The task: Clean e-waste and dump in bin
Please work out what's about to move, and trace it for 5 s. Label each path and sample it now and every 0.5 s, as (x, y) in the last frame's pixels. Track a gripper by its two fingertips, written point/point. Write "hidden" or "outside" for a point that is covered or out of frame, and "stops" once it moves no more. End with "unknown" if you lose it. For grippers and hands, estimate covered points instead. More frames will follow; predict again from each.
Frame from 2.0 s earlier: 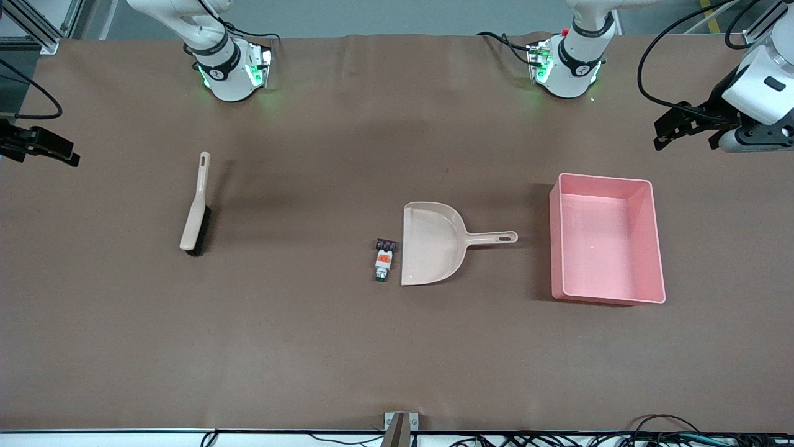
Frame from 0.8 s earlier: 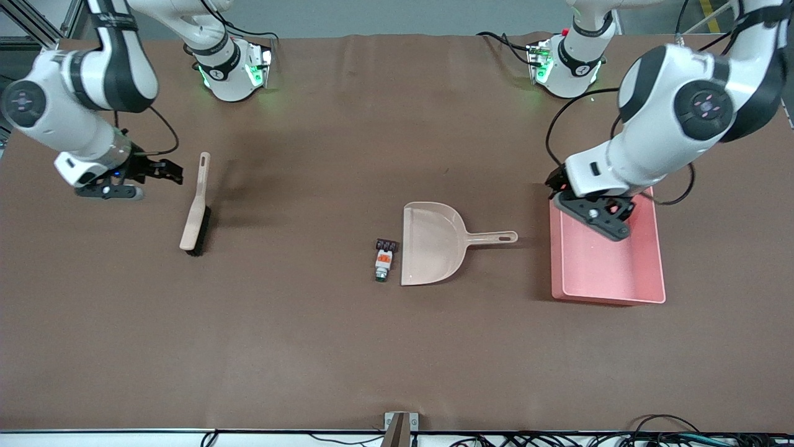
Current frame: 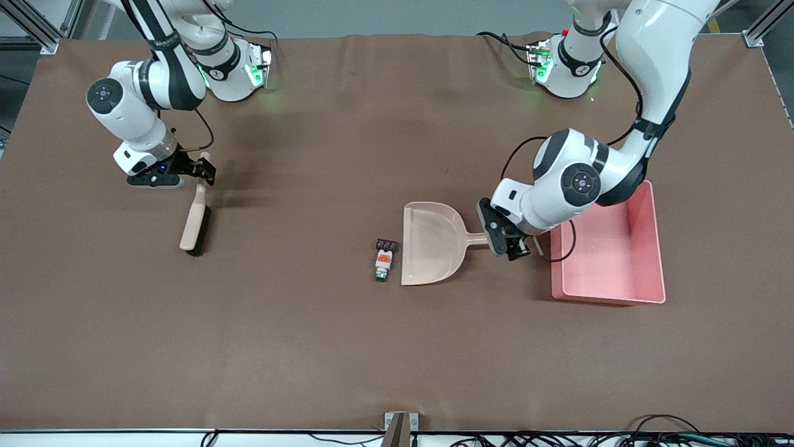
beige hand brush: (197, 209) (197, 209) (197, 209) (201, 209) (220, 213) (263, 220) (306, 227) (336, 230) (355, 231) (376, 230) (400, 217)
white and orange push-button switch: (383, 264) (383, 264) (383, 264) (383, 264) (383, 264) (383, 264) (383, 264) (384, 264) (384, 264) (389, 263) (409, 258)
robot's left gripper: (491, 221)/(501, 251) (486, 231)/(489, 257) (477, 233)/(479, 255) (475, 235)/(475, 252) (472, 238)/(472, 249) (477, 242)/(477, 254) (485, 246)/(486, 257) (480, 247)/(481, 258) (477, 250)/(478, 262) stops
robot's right gripper: (180, 183)/(211, 183) (192, 188)/(212, 188) (196, 189)/(209, 189) (199, 189)/(207, 189) (225, 192)/(234, 193) (274, 200)/(283, 201) (312, 204)/(322, 205) (324, 206)/(333, 207) (345, 206)/(354, 207) (379, 206)/(388, 207) (417, 185)/(426, 185)

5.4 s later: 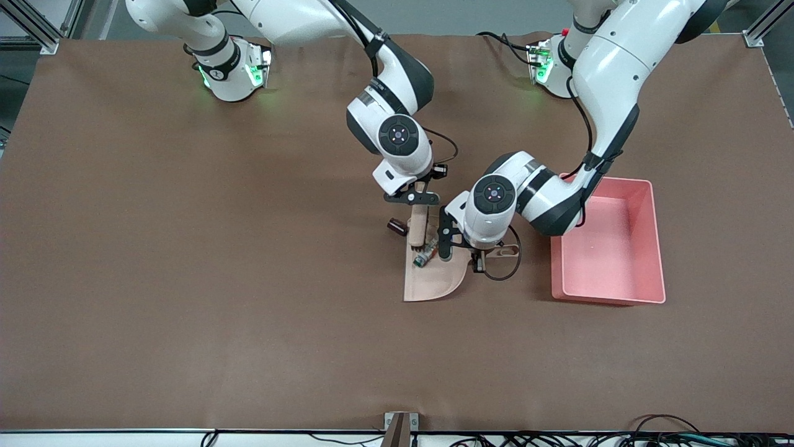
beige hand brush: (419, 206) (399, 203) (379, 200) (376, 200) (358, 217) (360, 218) (379, 219) (405, 213) (415, 204) (370, 222) (316, 231)
beige dustpan: (444, 256) (444, 256) (444, 256) (444, 256) (444, 256) (444, 256) (444, 256) (444, 256) (443, 258) (437, 265) (461, 273)
white and orange push-button switch: (426, 253) (426, 253) (426, 253) (426, 253) (426, 253) (426, 253) (426, 253) (432, 255) (444, 260) (440, 267) (467, 273)
black cylindrical capacitor: (397, 227) (389, 240) (380, 252) (377, 257) (381, 253) (382, 253) (392, 256) (413, 255) (434, 256) (429, 263) (454, 269)
robot's left gripper: (475, 250)/(475, 262) (475, 250)/(475, 261) (475, 250)/(475, 261) (475, 250)/(476, 261) (475, 251)/(475, 262) (475, 250)/(475, 262) (475, 250)/(475, 262) (475, 251)/(475, 262) (477, 252)/(477, 263) (468, 260)/(468, 272) (471, 273)/(472, 285)
robot's right gripper: (419, 177)/(429, 177) (381, 189)/(390, 191) (357, 179)/(366, 180) (374, 172)/(383, 172) (353, 192)/(363, 193) (355, 189)/(365, 189) (367, 194)/(376, 194) (407, 186)/(415, 186) (425, 174)/(434, 174) (404, 183)/(414, 184) (309, 217)/(319, 220)

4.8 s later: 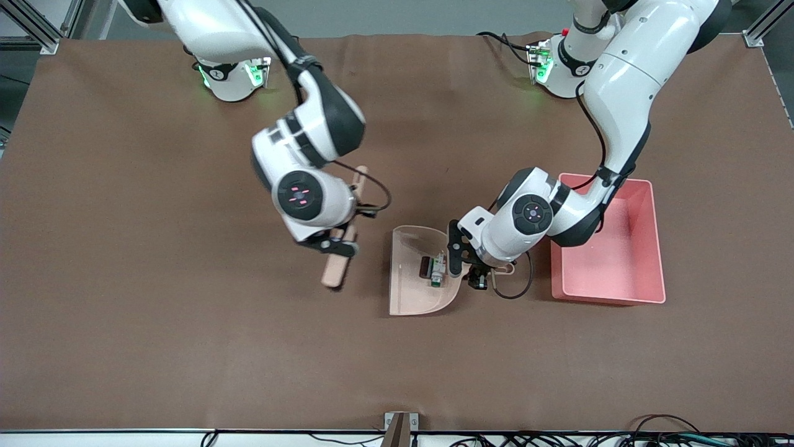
beige hand brush: (344, 233) (275, 228) (206, 223) (176, 215) (187, 209) (192, 207) stops
beige dustpan: (433, 269) (502, 278) (571, 286) (634, 279) (667, 260) (675, 250) (678, 248) (651, 251) (589, 259) (527, 266) (462, 253)
white and orange push-button switch: (438, 271) (510, 276) (583, 280) (648, 275) (682, 259) (668, 256) (617, 267) (588, 274) (584, 277) stops
black cylindrical capacitor: (426, 267) (496, 273) (567, 280) (630, 274) (664, 256) (646, 247) (592, 246) (563, 245) hidden hidden hidden
robot's left gripper: (467, 265)/(467, 277) (503, 282)/(506, 295) (599, 279)/(606, 293) (678, 267)/(684, 282) (725, 249)/(729, 264) (712, 242)/(713, 256) (721, 238)/(720, 252) (735, 246)/(735, 260) (690, 250)/(693, 265) (566, 260)/(567, 273) (495, 244)/(497, 256)
robot's right gripper: (352, 205)/(362, 208) (248, 217)/(258, 219) (186, 194)/(195, 196) (180, 189)/(189, 190) (190, 186)/(198, 187) (192, 186)/(201, 186) (176, 189)/(205, 192) (139, 199)/(173, 203) (50, 192)/(95, 199) (30, 175)/(78, 183) outside/(42, 146)

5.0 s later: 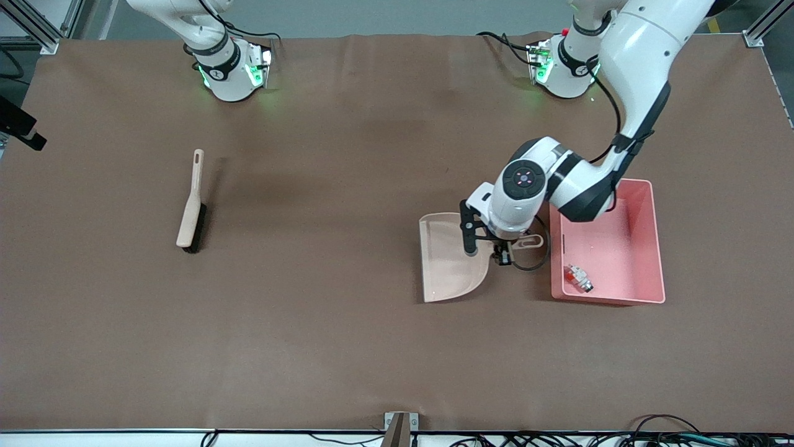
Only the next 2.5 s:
robot's left gripper: (495, 244)/(497, 256) (483, 237)/(484, 249) (483, 236)/(484, 247) (482, 230)/(491, 261) (548, 229)/(584, 257) (648, 200)/(699, 213)
robot's right gripper: outside/(42, 146) outside/(45, 160) outside/(40, 177) (27, 168)/(75, 177) (32, 165)/(80, 175) (22, 168)/(75, 171)

